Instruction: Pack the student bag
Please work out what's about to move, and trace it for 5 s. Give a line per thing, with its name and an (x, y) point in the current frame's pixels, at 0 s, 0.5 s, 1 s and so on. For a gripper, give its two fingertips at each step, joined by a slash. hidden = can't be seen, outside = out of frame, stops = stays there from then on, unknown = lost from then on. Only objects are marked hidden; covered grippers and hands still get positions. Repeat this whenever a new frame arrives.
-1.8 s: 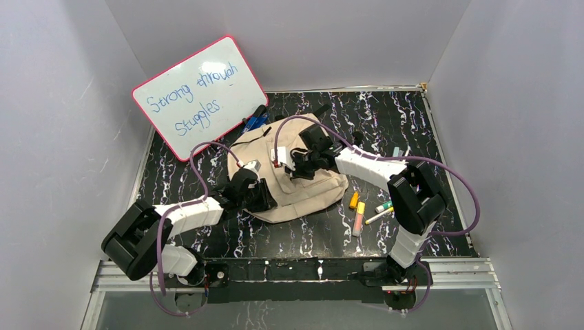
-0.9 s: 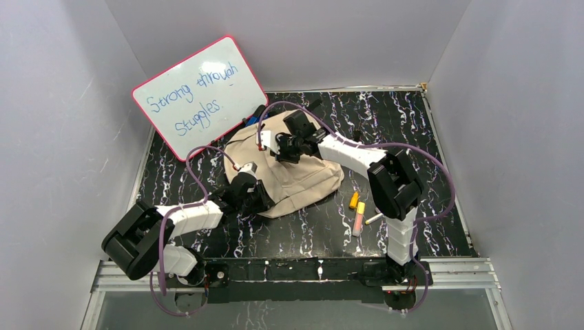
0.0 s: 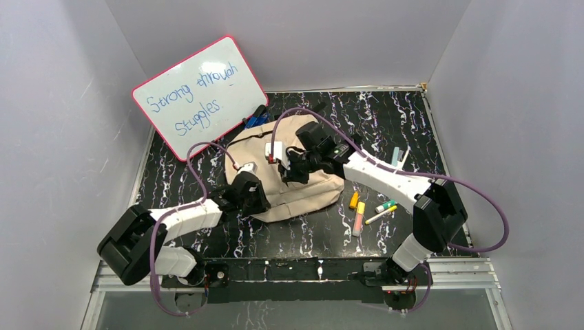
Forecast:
robot's left gripper: (265, 205)/(269, 205) (276, 203)/(280, 203) (277, 210)/(281, 209) (277, 210)/(281, 209) (277, 209)/(281, 208) (277, 207)/(282, 207) (277, 207)/(281, 206) (265, 205)/(273, 204) (261, 185)/(274, 184) (262, 184)/(275, 183) (262, 177)/(280, 173)
robot's right gripper: (282, 181)/(282, 181) (277, 182)/(277, 182) (278, 171)/(278, 171) (280, 154)/(280, 154) (279, 141)/(279, 141) (277, 134)/(277, 134) (279, 130)/(279, 129) (290, 127)/(300, 116) (316, 149)/(334, 145) (344, 172)/(366, 180) (343, 183)/(365, 187)

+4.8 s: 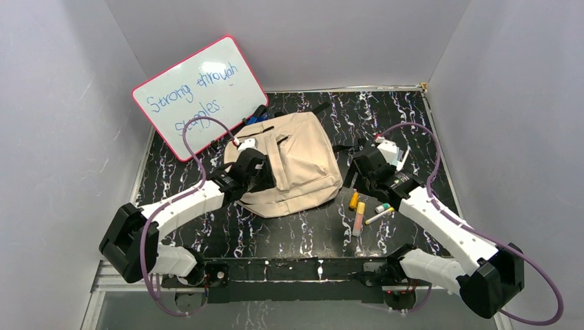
robot's left gripper: (260, 182)/(274, 179) (267, 165)/(288, 160) (261, 165)/(273, 163) (260, 170)/(265, 168) (264, 173)/(265, 172) (267, 175)/(269, 174) (269, 175)/(270, 175) (270, 176)/(271, 175) (271, 176)/(272, 175) (264, 172)/(272, 167) (269, 164)/(271, 164)
robot's right gripper: (348, 181)/(371, 188) (337, 179)/(357, 183) (333, 177)/(351, 180) (305, 164)/(320, 163) (277, 173)/(295, 162) (270, 165)/(289, 151) (279, 159)/(289, 151) (286, 154)/(286, 154) (290, 153)/(290, 153) (289, 156)/(289, 156) (286, 158)/(286, 158)

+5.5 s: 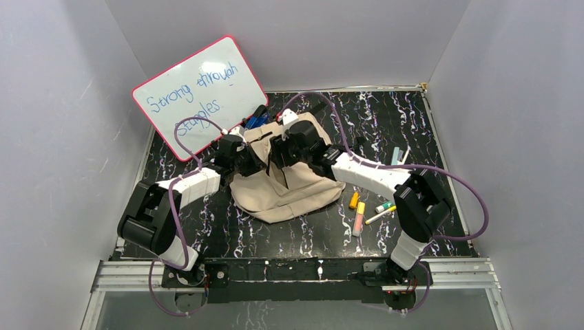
robot's right gripper: (272, 158)/(284, 151) (278, 138)/(289, 139) (274, 145)/(284, 147) (275, 147)/(285, 148) (275, 148)/(285, 145) (277, 157)/(277, 144) (277, 156)/(274, 145) (277, 151)/(277, 150) (276, 148)/(276, 148) (274, 143)/(274, 143) (272, 138)/(272, 138)

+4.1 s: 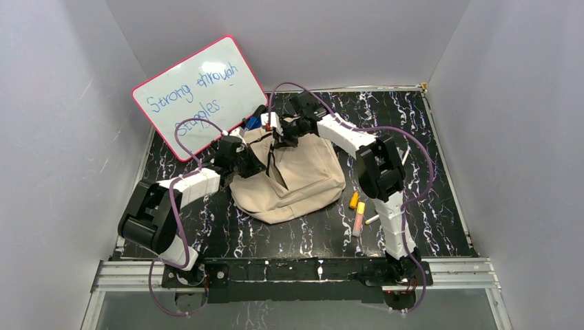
robot's right gripper: (275, 146)/(275, 146) (273, 141)/(273, 141) (272, 137)/(272, 137) (271, 137)/(271, 137) (271, 141)/(271, 141) (278, 157)/(278, 157) (270, 140)/(270, 140) (270, 135)/(270, 135) (278, 133)/(285, 120) (284, 146)/(303, 132) (274, 168)/(291, 150)

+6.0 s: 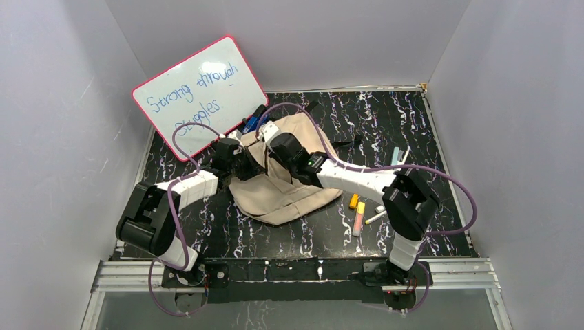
pink highlighter with yellow cap: (359, 219) (359, 219) (359, 219) (359, 219) (359, 219) (359, 219) (360, 218) (358, 201) (338, 165) (315, 154) (307, 152)
robot's left gripper: (264, 171)/(266, 170) (267, 170)/(268, 169) (263, 163)/(269, 161) (256, 161)/(263, 158) (256, 161)/(263, 159) (256, 162)/(263, 159) (256, 163)/(263, 160) (257, 161)/(266, 158) (283, 153)/(294, 153) (297, 158)/(306, 160) (301, 157)/(309, 159)
robot's right gripper: (288, 154)/(291, 151) (289, 151)/(292, 149) (297, 145)/(317, 138) (367, 174)/(387, 180) (358, 203)/(370, 207) (355, 210)/(365, 213) (358, 213)/(365, 215) (363, 191)/(370, 193) (333, 151)/(338, 154) (312, 146)/(317, 148) (304, 145)/(309, 147)

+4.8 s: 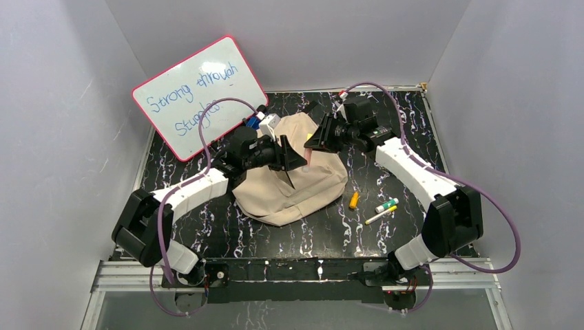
pink highlighter with yellow cap: (308, 152) (305, 152) (304, 153) (281, 153) (258, 152) (241, 152) (253, 153) (265, 155) (275, 157) hidden hidden
robot's left gripper: (299, 160)/(307, 162) (304, 157)/(309, 158) (305, 158)/(307, 158) (290, 154)/(292, 154) (244, 148)/(246, 147) (240, 155)/(243, 153) (253, 153)/(256, 152) (272, 158)/(274, 156) (278, 161)/(280, 159) (289, 171)/(291, 169) (301, 164)/(304, 162)
robot's right gripper: (306, 145)/(311, 147) (303, 146)/(307, 148) (300, 144)/(309, 148) (302, 142)/(315, 145) (272, 161)/(291, 151) (282, 162)/(295, 152) (284, 158)/(284, 158) (283, 152)/(283, 152) stops

